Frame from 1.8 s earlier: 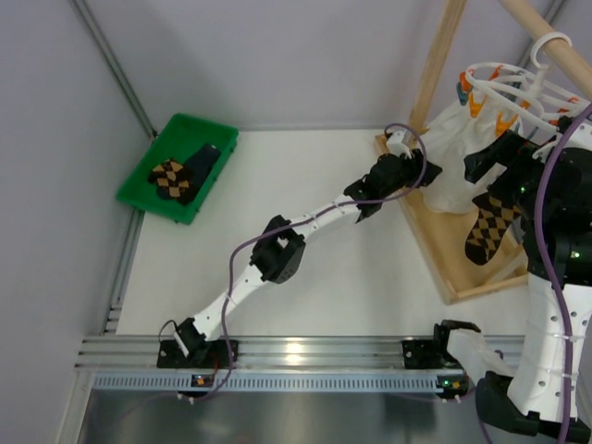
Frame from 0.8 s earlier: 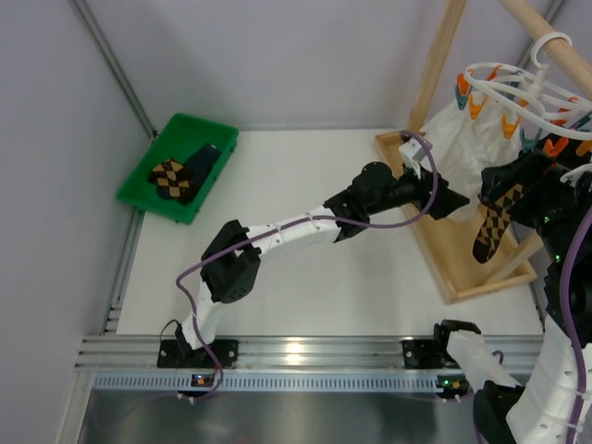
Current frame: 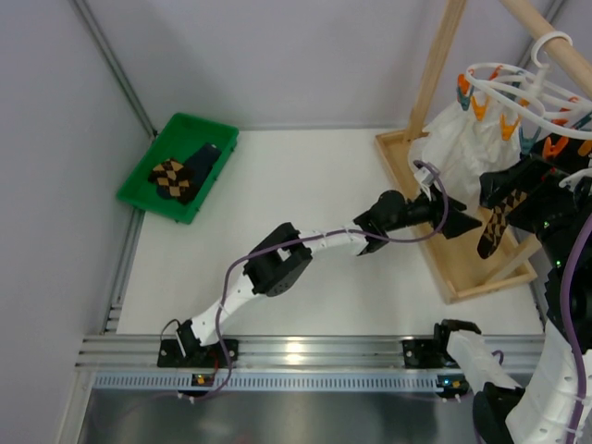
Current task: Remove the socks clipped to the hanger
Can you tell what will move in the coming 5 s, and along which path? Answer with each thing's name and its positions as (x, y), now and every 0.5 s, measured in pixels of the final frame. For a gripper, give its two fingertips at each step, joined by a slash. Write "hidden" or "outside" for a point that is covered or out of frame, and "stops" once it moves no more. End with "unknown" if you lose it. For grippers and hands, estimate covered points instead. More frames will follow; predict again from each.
brown argyle sock: (503, 214) (504, 213) (505, 212) (503, 212) (504, 212) (509, 213) (499, 207) (492, 192) (488, 186) (482, 186) (481, 186)
black sock: (546, 190) (546, 190) (546, 190) (546, 190) (546, 190) (546, 190) (540, 189) (537, 196) (534, 188) (532, 194) (535, 188)
robot's left gripper: (466, 209)/(480, 224) (468, 225)/(493, 240) (476, 221)/(503, 234) (460, 244)/(487, 256) (472, 241)/(500, 256) (494, 237)/(515, 248) (469, 246)/(469, 246) (451, 219)/(451, 219) (428, 221)/(428, 221) (423, 221)/(423, 221) (421, 219)/(421, 219)
robot's right gripper: (484, 173)/(526, 190) (482, 175)/(524, 191) (482, 175)/(525, 191) (481, 178)/(523, 194) (479, 179)/(520, 195) (479, 178)/(520, 194) (478, 179)/(519, 195) (500, 154)/(544, 173) (511, 136)/(557, 157) (516, 131)/(558, 148) (541, 130)/(563, 139)

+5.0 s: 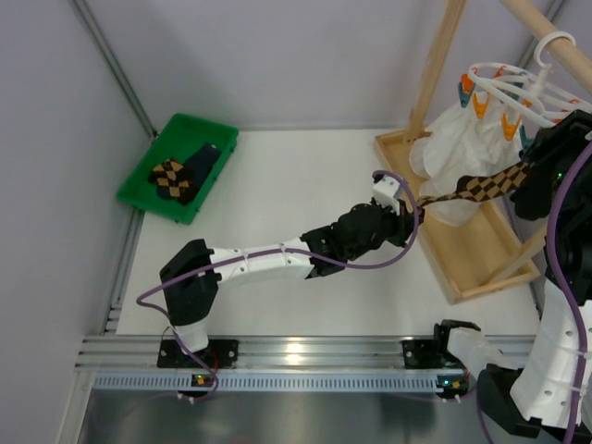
brown argyle sock: (481, 186) (480, 186) (479, 186) (475, 184) (473, 184) (451, 187) (387, 191) (296, 167) (182, 122) (177, 150) (180, 169)
black sock: (536, 188) (534, 189) (533, 190) (531, 191) (530, 191) (530, 189) (529, 188) (525, 186) (518, 182) (513, 183) (511, 185)
white round clip hanger: (534, 98) (534, 98) (534, 97) (534, 97) (534, 97) (533, 96) (532, 94) (528, 89) (524, 82) stops
white cloth: (462, 161) (462, 161) (462, 161) (461, 160) (461, 159) (462, 158) (462, 155) (463, 148) (467, 139) (464, 137) (466, 142)
robot's left gripper: (421, 219)/(421, 219) (420, 218)/(420, 218) (419, 218)/(419, 218) (408, 210)/(408, 210) (410, 213)/(410, 213) (411, 214)/(411, 214) (379, 196)/(379, 196) (246, 143)/(246, 143) (171, 100)/(171, 100) (181, 130)/(181, 130) (185, 155)/(185, 155)
robot's right gripper: (542, 128)/(564, 137) (538, 128)/(558, 136) (540, 131)/(551, 135) (532, 129)/(552, 137) (531, 131)/(550, 138) (538, 134)/(546, 137) (534, 137)/(542, 140) (523, 138)/(531, 141) (506, 134)/(513, 136) (500, 129)/(507, 132) (496, 128)/(503, 130)

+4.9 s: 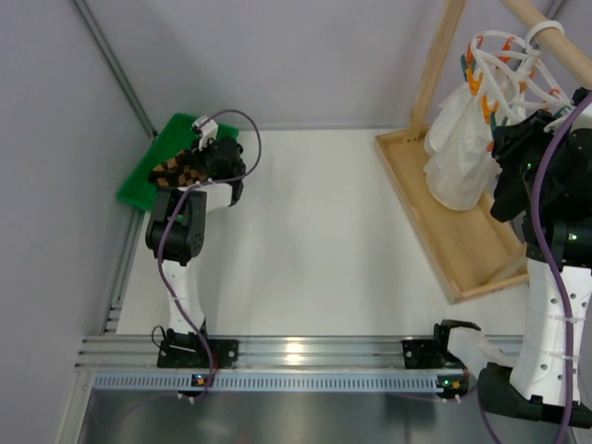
black sock: (512, 185) (509, 185) (506, 183) (502, 184) (500, 184) (500, 185) (504, 188) (496, 195) (476, 188) (467, 183) (466, 181)
black sock: hidden hidden (516, 178) (515, 178) (513, 178) (513, 178) (513, 178) (511, 179) (495, 179) (498, 185) (500, 183)
white round clip hanger: (521, 80) (519, 78) (518, 76) (515, 73) (513, 72) (512, 71) (512, 72) (514, 80) stops
white cloth: (466, 142) (466, 138) (468, 135) (469, 131) (470, 130) (471, 130) (466, 135) (468, 144) (477, 160) stops
robot's left gripper: (184, 155)/(184, 155) (168, 183)/(186, 164) (190, 160)/(214, 141) (378, 176)/(405, 186) (460, 187)/(479, 212) (474, 198)/(491, 224) (488, 212)/(495, 221) (479, 229)/(479, 229) (465, 202)/(465, 202) (449, 215)/(449, 215) (448, 210)/(448, 210)
robot's right gripper: (497, 128)/(503, 130) (495, 128)/(501, 130) (488, 131)/(494, 133) (483, 135)/(489, 137) (476, 134)/(482, 136) (472, 132)/(479, 134) (472, 131)/(478, 133) (466, 138)/(489, 144) (467, 147)/(498, 155) (492, 140)/(524, 148) (496, 131)/(525, 141)

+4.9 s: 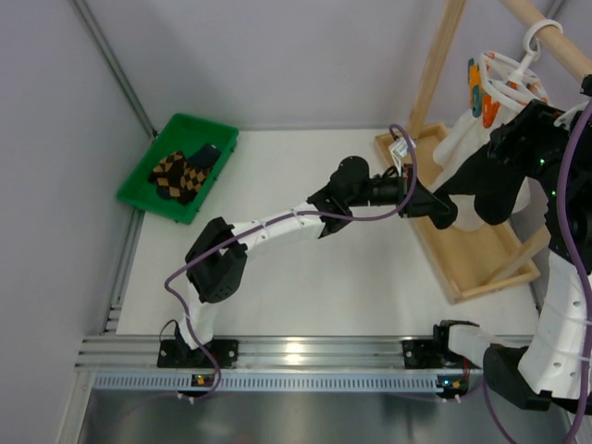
robot's left gripper: (449, 210)/(449, 210) (444, 212)/(444, 212) (444, 212)/(444, 212) (443, 213)/(443, 213) (441, 214)/(441, 214) (439, 213)/(439, 213) stops
robot's right gripper: (494, 131)/(524, 141) (503, 129)/(530, 138) (503, 119)/(525, 126) (504, 118)/(515, 121) (506, 120)/(515, 123) (504, 120)/(520, 125) (510, 122)/(519, 124) (509, 121)/(517, 123) (509, 121)/(524, 125) (504, 118)/(516, 120) (492, 119)/(510, 121)

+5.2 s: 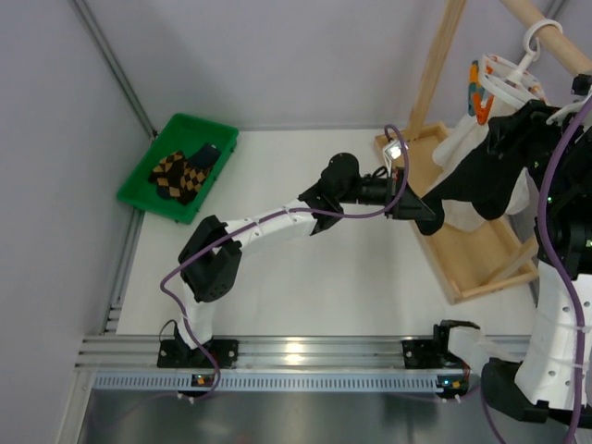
black sock: (458, 182) (457, 185) (413, 222) (339, 171) (226, 141) (196, 136) (185, 142) stops
black sock: (495, 179) (493, 179) (487, 173) (488, 182) (474, 174) (473, 177) stops
white round clip hanger: (512, 81) (508, 82) (508, 81) (507, 81) (504, 73) stops
robot's left gripper: (435, 216)/(435, 216) (434, 219)/(434, 219) (430, 218)/(430, 218) (325, 168)/(325, 168) (223, 127)/(223, 127) (186, 125)/(186, 125) (184, 149)/(208, 139) (211, 144)/(234, 126) (354, 155)/(384, 156) (427, 179)/(458, 193) (451, 190)/(483, 206)
robot's right gripper: (493, 118)/(513, 120) (497, 116)/(508, 117) (500, 115)/(506, 116) (499, 120)/(504, 120) (477, 120)/(482, 121) (470, 121)/(475, 121) (467, 120)/(471, 121) (466, 122)/(470, 122) (468, 122)/(472, 123) stops

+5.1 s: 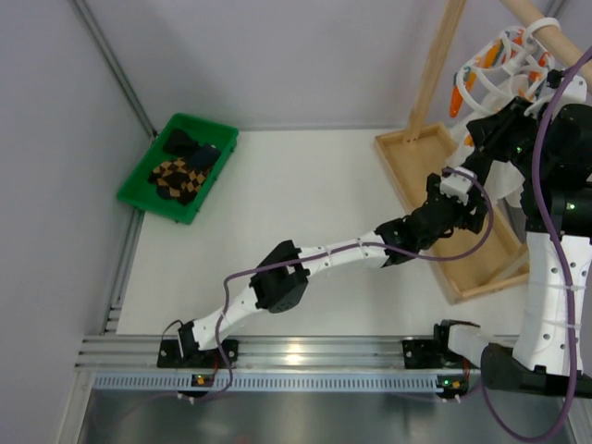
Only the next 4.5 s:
black sock: (473, 179) (472, 179) (473, 179) (472, 178) (467, 175) (462, 165) (460, 159) (459, 161) stops
white cloth: (484, 158) (483, 158) (483, 158) (481, 160) (476, 163) (476, 167) stops
robot's left gripper: (455, 189)/(488, 206) (459, 203)/(465, 207) (452, 192)/(475, 204) (466, 202)/(466, 202) (452, 200)/(452, 200) (422, 193)/(422, 193) (420, 189)/(420, 189) (421, 191)/(421, 191) stops
robot's right gripper: (471, 123)/(475, 124) (473, 124)/(477, 125) (475, 125)/(479, 126) (474, 126)/(480, 127) (467, 141)/(493, 148) (511, 131)/(536, 139) (514, 133)/(529, 138) (504, 121)/(515, 123) (498, 115)/(509, 118) (493, 111)/(509, 115)

